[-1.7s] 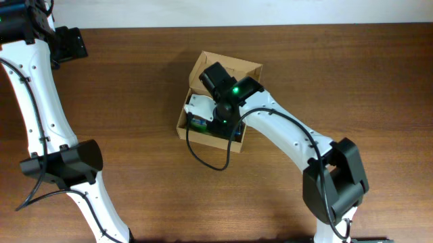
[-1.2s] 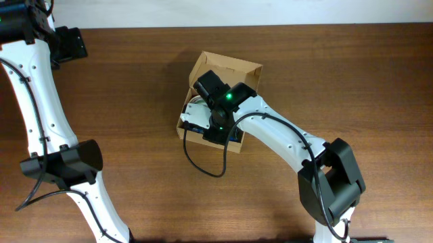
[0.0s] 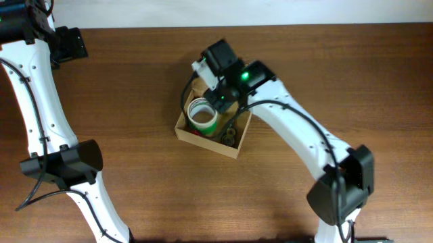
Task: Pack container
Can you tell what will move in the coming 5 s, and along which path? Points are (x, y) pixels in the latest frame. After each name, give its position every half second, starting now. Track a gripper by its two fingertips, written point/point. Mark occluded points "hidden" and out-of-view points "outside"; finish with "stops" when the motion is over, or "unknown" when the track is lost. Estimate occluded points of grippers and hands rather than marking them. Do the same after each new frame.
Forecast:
cardboard box with lid: (221, 107) (221, 107) (221, 107) (221, 107) (221, 107) (217, 103) (215, 101) (216, 101) (227, 103) (235, 104) (235, 104)
green tape roll: (202, 115) (202, 115) (202, 115) (202, 115) (202, 115) (201, 114) (200, 113) (200, 113) (211, 116) (219, 118) (219, 118)
correction tape dispenser: (229, 134) (229, 134) (229, 134) (229, 134) (229, 134) (230, 128) (230, 126) (230, 126) (241, 126) (248, 126) (248, 126)
robot's left gripper: (40, 65)/(79, 53) (40, 65)/(79, 53) (58, 62)/(95, 49) (119, 78)/(140, 75) (149, 97)/(168, 97) (154, 109)/(172, 110) (154, 101)/(174, 102) (162, 94)/(179, 93) (183, 106)/(199, 105) (179, 104)/(196, 104) (190, 80)/(193, 79)
robot's right gripper: (215, 97)/(226, 88) (269, 67)/(285, 60) (333, 75)/(355, 75) (323, 96)/(325, 96) (279, 104)/(281, 104) (257, 79)/(258, 79) (252, 70)/(253, 71) (270, 76)/(270, 76) (266, 78)/(266, 78) (269, 80)/(270, 80) (276, 80)/(276, 81)

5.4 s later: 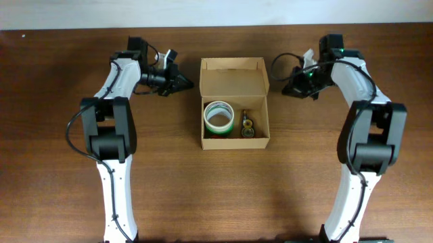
cardboard box with lid: (235, 104) (235, 102) (235, 99) (235, 100) (235, 108) (236, 116) (236, 122) stops
robot's left gripper: (195, 84)/(195, 84) (207, 77)/(207, 77) (211, 72)/(211, 72) (210, 57)/(210, 57) (206, 70)/(206, 70) (208, 87)/(208, 87) (222, 109)/(222, 109) (205, 112)/(205, 112) (206, 128)/(206, 128) (206, 128)/(206, 128) (188, 90)/(188, 90)
robot's right gripper: (282, 92)/(282, 92) (265, 84)/(265, 84) (262, 76)/(262, 76) (262, 65)/(262, 65) (246, 53)/(246, 53) (252, 67)/(252, 67) (270, 88)/(270, 88) (275, 104)/(275, 104) (271, 129)/(271, 129) (270, 133)/(270, 133) (281, 80)/(281, 80)

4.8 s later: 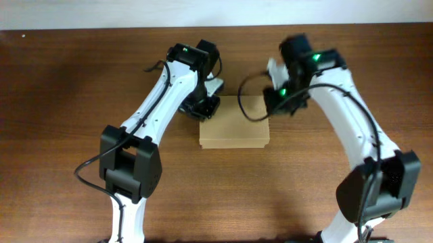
robot's left gripper: (203, 118)/(203, 118) (127, 64)/(128, 64) (86, 68)/(125, 63) stops
robot's right gripper: (269, 105)/(269, 105) (306, 70)/(307, 70) (299, 68)/(332, 70) (299, 68)/(332, 70) (299, 68)/(332, 70) (319, 66)/(359, 66) (327, 118)/(370, 117) (316, 147)/(355, 146) (316, 149)/(354, 149) (309, 153)/(345, 154) (309, 154)/(344, 155)

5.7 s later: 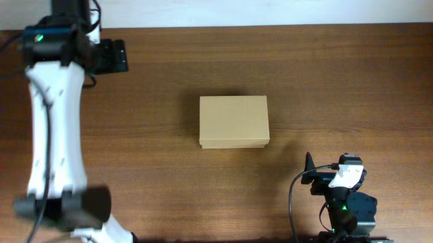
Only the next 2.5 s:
robot's left gripper: (77, 67)/(119, 61) (87, 104)/(130, 100) (110, 155)/(147, 154) (119, 164)/(153, 163) stops

